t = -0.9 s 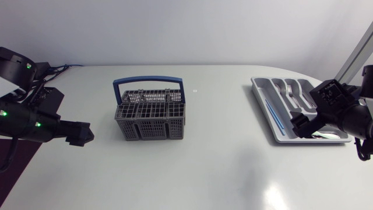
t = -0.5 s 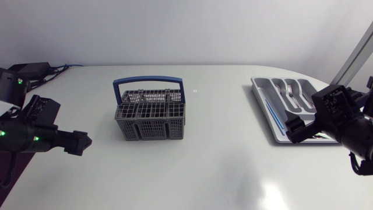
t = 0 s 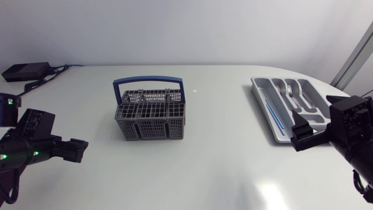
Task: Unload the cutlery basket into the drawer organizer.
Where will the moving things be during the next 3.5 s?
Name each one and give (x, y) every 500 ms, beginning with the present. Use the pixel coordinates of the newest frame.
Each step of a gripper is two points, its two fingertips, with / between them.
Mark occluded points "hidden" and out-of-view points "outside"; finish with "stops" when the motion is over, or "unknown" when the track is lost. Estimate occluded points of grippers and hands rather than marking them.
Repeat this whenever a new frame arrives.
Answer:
robot's left gripper: (63, 142)/(91, 148) (54, 135)/(84, 140) (47, 132)/(80, 136) (47, 132)/(80, 134) stops
robot's right gripper: (289, 113)/(326, 98) (293, 122)/(330, 116) (293, 130)/(326, 130) (296, 129)/(332, 127) (307, 124)/(351, 119) (305, 123)/(349, 118) (296, 127)/(333, 125) unknown

